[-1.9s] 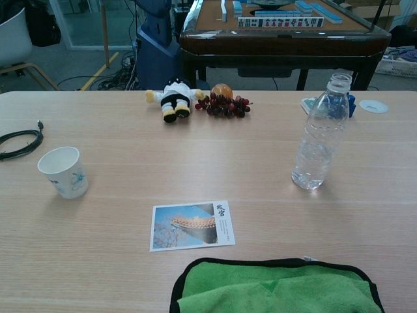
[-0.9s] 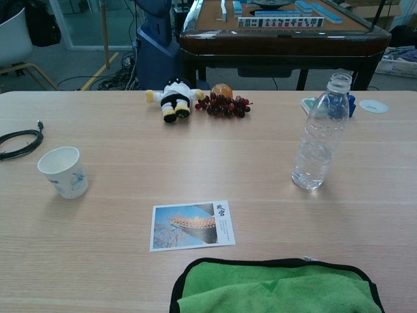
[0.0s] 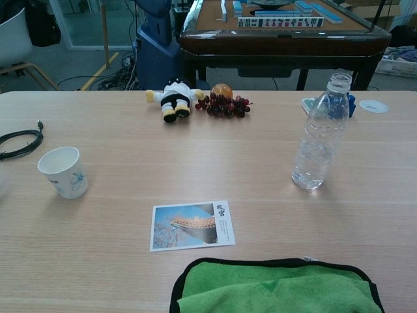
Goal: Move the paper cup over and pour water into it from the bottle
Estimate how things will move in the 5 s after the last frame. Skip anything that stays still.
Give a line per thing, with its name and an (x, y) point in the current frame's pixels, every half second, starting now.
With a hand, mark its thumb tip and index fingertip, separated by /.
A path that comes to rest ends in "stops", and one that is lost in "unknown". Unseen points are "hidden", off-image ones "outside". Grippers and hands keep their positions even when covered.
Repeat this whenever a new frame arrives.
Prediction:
white paper cup: (64, 172) (64, 172) (64, 172) (85, 171) (108, 169) (135, 169) (158, 169) (183, 169) (205, 170) (222, 166) (233, 164)
left robot hand: outside (0, 194)/(12, 171) (10, 190)/(40, 168) (37, 194)/(66, 172) (65, 196)/(92, 175) (92, 197)/(119, 176) (116, 199)/(143, 177) (140, 201)/(167, 180) (163, 205)/(190, 184) (178, 203)/(205, 182) (191, 200)/(218, 178)

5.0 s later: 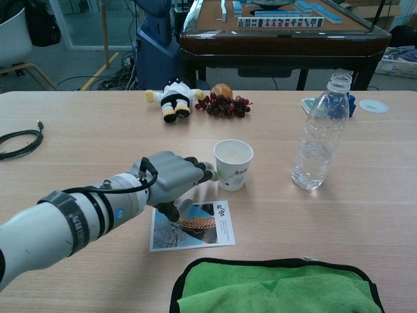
clear plastic water bottle: (321, 135) (321, 135) (321, 135) (321, 135) (321, 135) (321, 135) (321, 135) (320, 135) (317, 136) (315, 134) (313, 121)
left robot hand: (191, 200)/(218, 178) (141, 179)/(170, 155) (48, 158)/(77, 132) outside outside outside outside outside outside outside outside
right robot hand: outside outside outside outside (416, 138)/(410, 87) (386, 146)/(376, 95) (349, 162)/(335, 116) (322, 165)/(313, 120) (310, 163)/(307, 125) (303, 159)/(304, 125) (301, 145)/(302, 111)

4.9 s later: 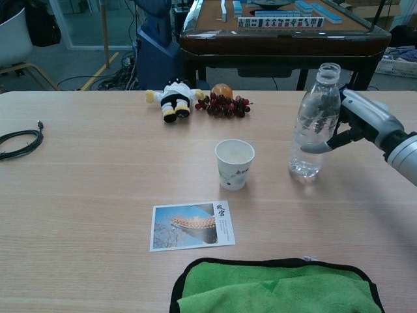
clear plastic water bottle: (315, 124) (307, 108) (295, 110) (287, 111) (285, 114) (286, 115) (286, 115) (286, 116) (287, 116) (287, 117) (291, 112)
right robot hand: (302, 148)/(303, 115) (299, 134)/(296, 96) (297, 133)/(283, 99) (294, 130)/(275, 102) (297, 129)/(274, 105) (300, 127)/(274, 107) (302, 125)/(274, 106) (303, 125)/(274, 108) (304, 124)/(275, 107) (303, 127)/(277, 108) (297, 130)/(281, 104)

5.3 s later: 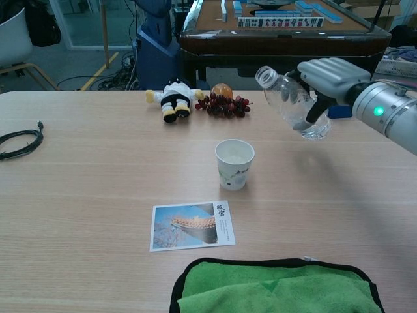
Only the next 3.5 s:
clear plastic water bottle: (295, 104) (321, 98) (307, 113) (303, 118) stops
right robot hand: (294, 128)/(285, 96) (308, 120)/(311, 89) (293, 133)/(298, 107) (292, 140)/(294, 111) (318, 142)/(312, 102) (364, 140)/(345, 92) outside outside

